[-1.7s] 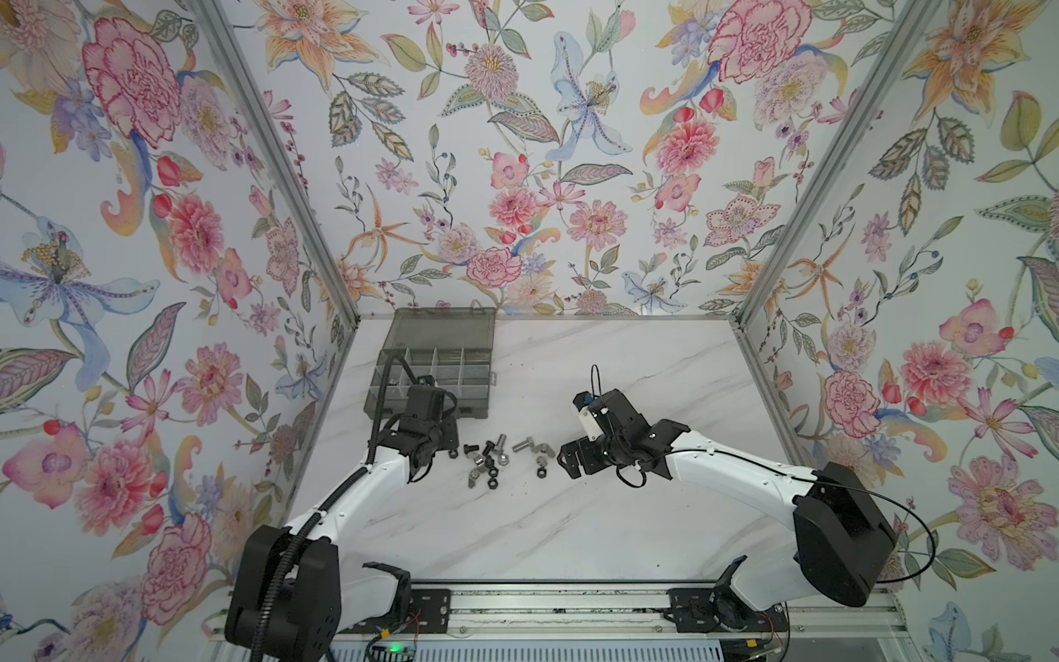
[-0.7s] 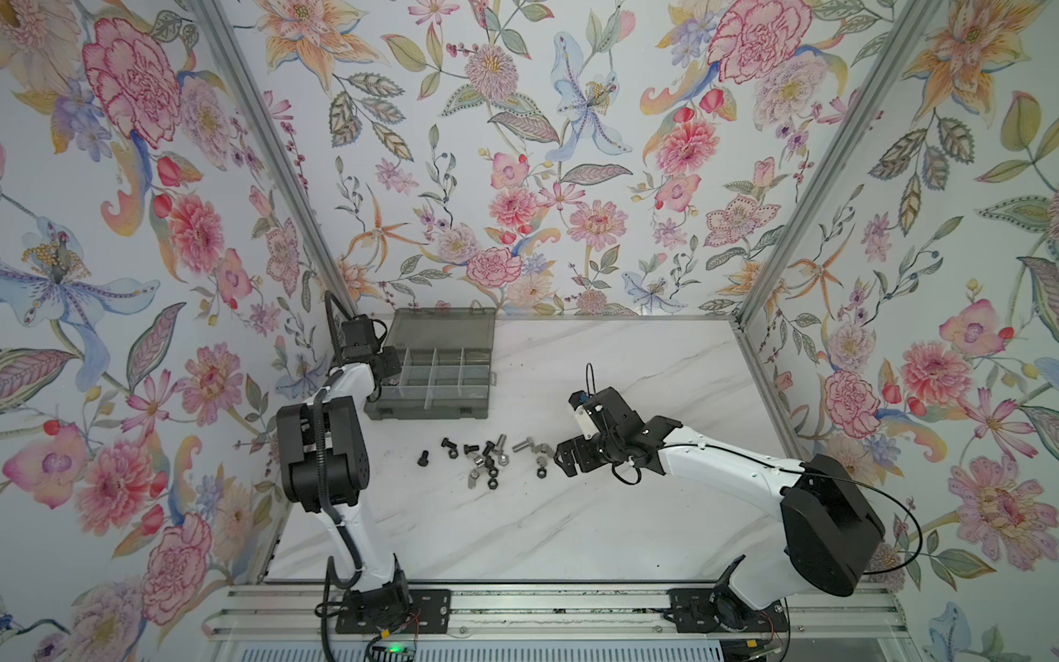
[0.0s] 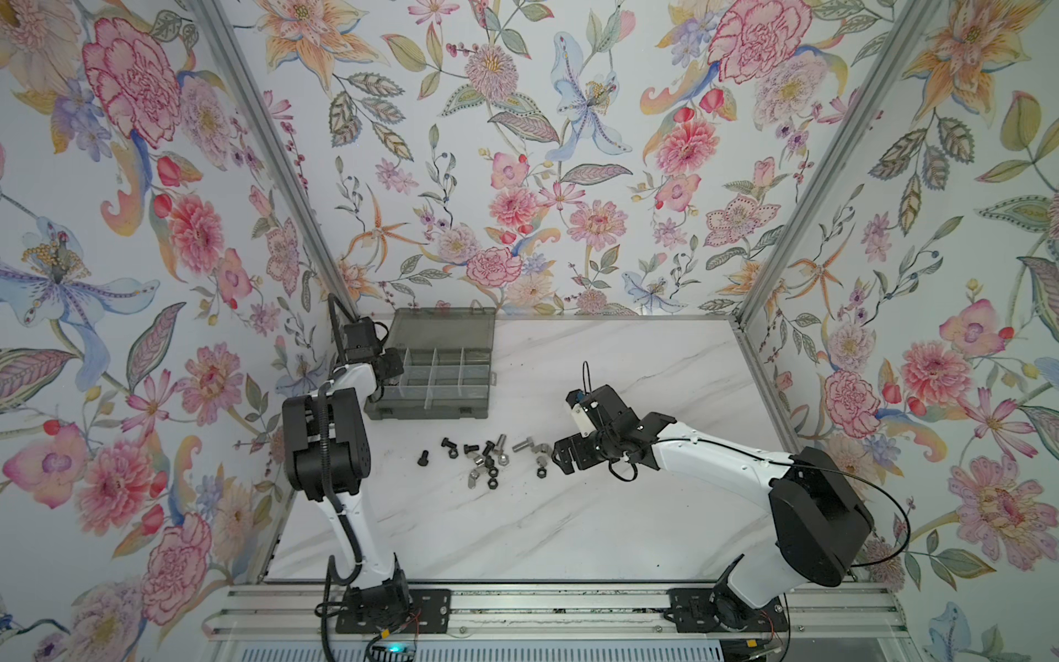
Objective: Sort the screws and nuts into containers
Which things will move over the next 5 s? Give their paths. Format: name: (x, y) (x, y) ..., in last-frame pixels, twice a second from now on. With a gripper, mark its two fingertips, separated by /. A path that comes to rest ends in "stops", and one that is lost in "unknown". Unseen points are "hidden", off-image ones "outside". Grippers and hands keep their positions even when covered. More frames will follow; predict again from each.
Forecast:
robot's left gripper: (384, 363)/(390, 361) (384, 364)/(390, 362) (384, 369)/(390, 367) (382, 376)/(395, 371) (395, 359)/(413, 355) (448, 435)/(471, 435) (460, 461)/(485, 464) (460, 472)/(485, 476) (462, 474)/(484, 478) (467, 471)/(484, 474) (471, 473)/(477, 474)

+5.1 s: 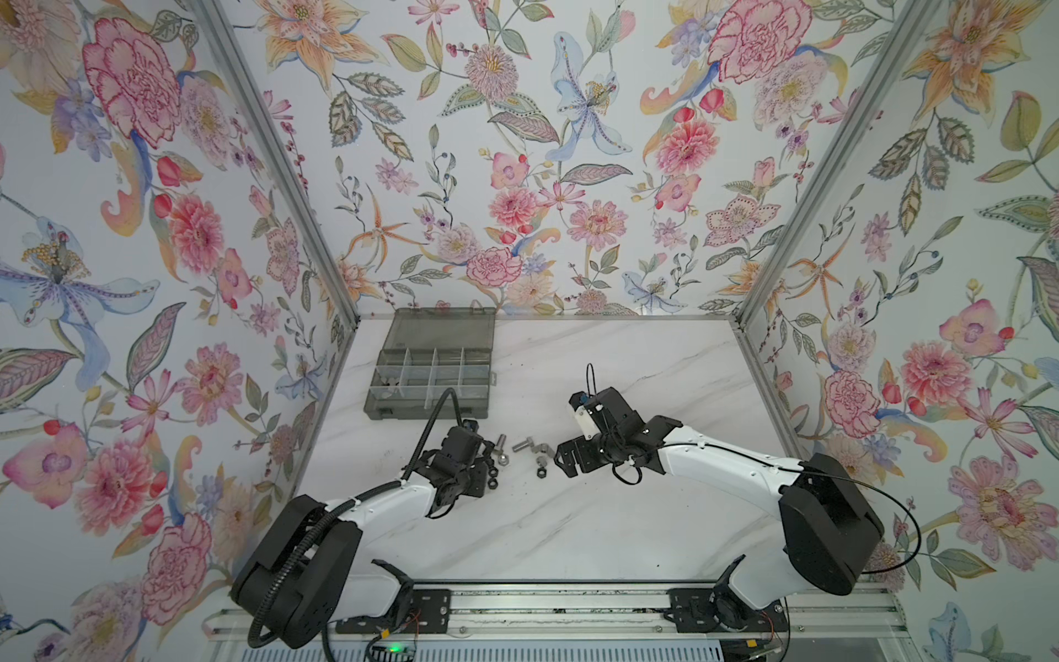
robot's left gripper: (473, 473)/(476, 474) (458, 438)/(464, 438) (409, 383)/(415, 382) (383, 364)/(388, 362) (381, 364)/(385, 362) (383, 367)/(388, 365) (381, 371)/(393, 366) (392, 365)/(410, 360) (437, 413)/(461, 410) (441, 450)/(467, 445) (457, 463)/(482, 459)

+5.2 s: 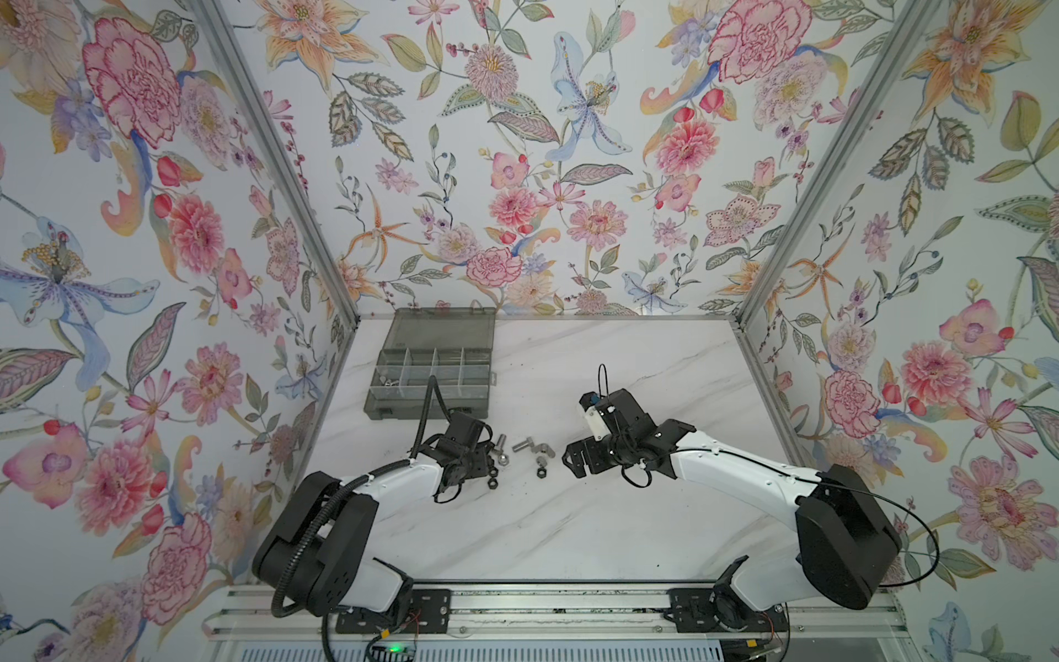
robot's left gripper: (459, 463)/(482, 460) (462, 460)/(484, 456) (464, 459)/(485, 455) (468, 458)/(481, 455) (470, 456)/(481, 454) (473, 454)/(479, 453) (440, 399)/(446, 397) (391, 374)/(396, 372) stops

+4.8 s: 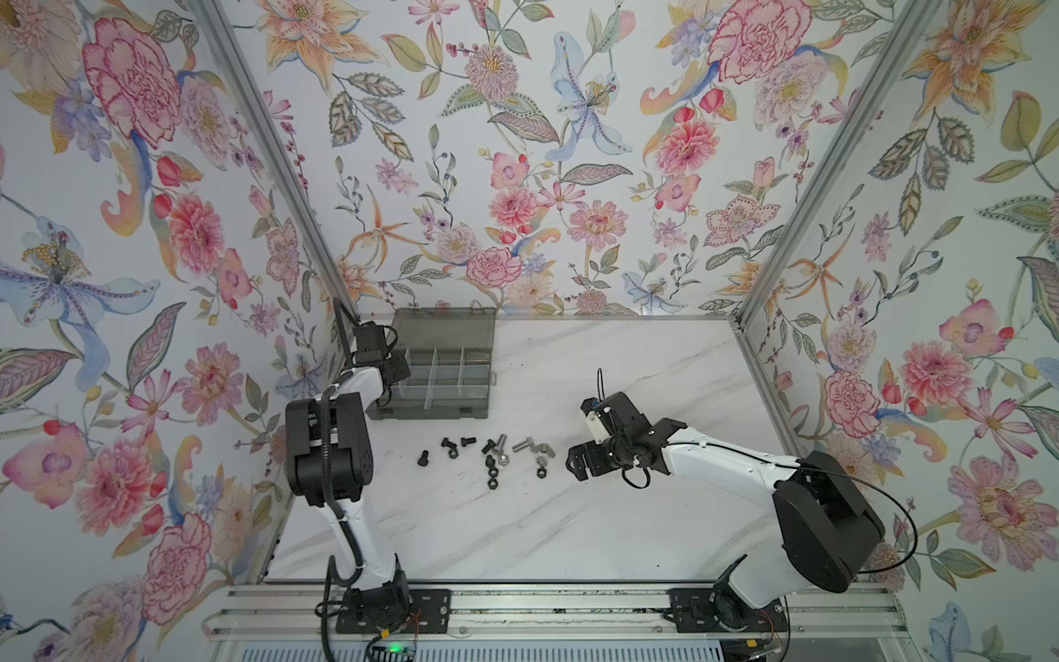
robot's left gripper: (386, 369)/(397, 365) (394, 372)/(409, 367) (473, 407)/(494, 406) (521, 435)/(543, 437) (539, 434)/(562, 436) (541, 439)/(563, 441) (538, 449)/(560, 452) (539, 454)/(557, 457) (540, 450)/(556, 453) stops
robot's right gripper: (567, 464)/(599, 451) (568, 461)/(600, 449) (574, 455)/(607, 443) (582, 451)/(616, 439) (583, 457)/(617, 444) (587, 462)/(621, 450) stops

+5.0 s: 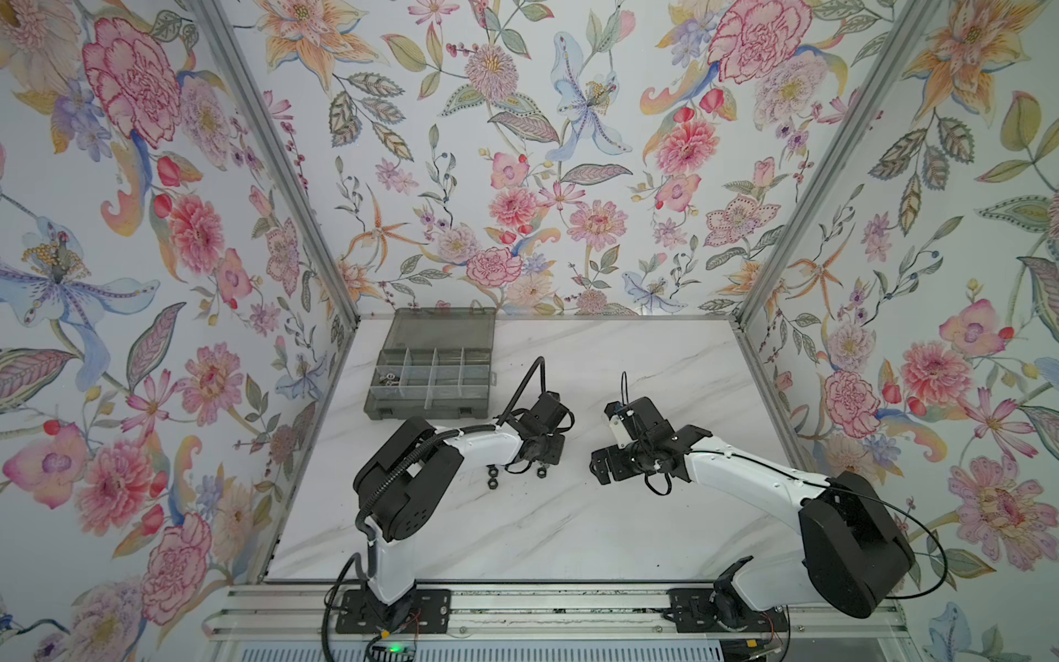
robot's left gripper: (545, 445)/(555, 448) (545, 446)/(551, 447) (481, 386)/(488, 386) (395, 368)/(401, 367) (382, 378)/(387, 376) (382, 375)/(388, 373) (377, 377)/(396, 371) (403, 402)/(429, 397) (413, 446)/(439, 440) (423, 449)/(449, 444) (451, 455)/(476, 453)

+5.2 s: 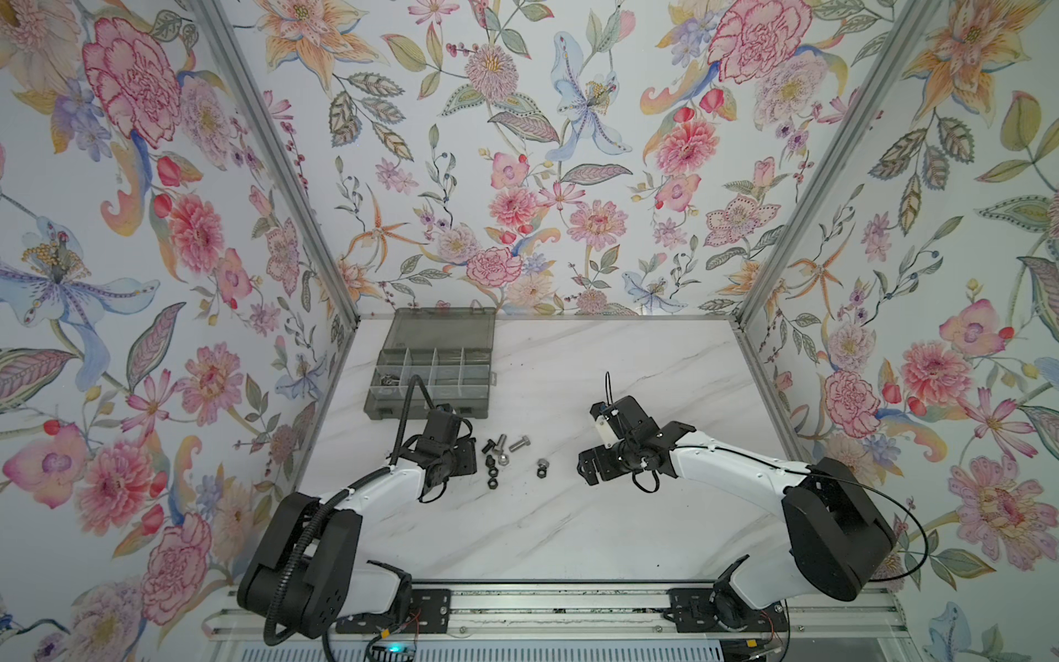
robot's left gripper: (448, 458)/(473, 455) (446, 455)/(468, 452) (448, 453)/(462, 451) (451, 451)/(459, 450) (454, 427)/(462, 426) (419, 368)/(427, 367) (409, 369)/(416, 367) (405, 369)/(420, 366) (435, 390)/(456, 388) (469, 454)/(492, 452) (488, 488)/(509, 488)

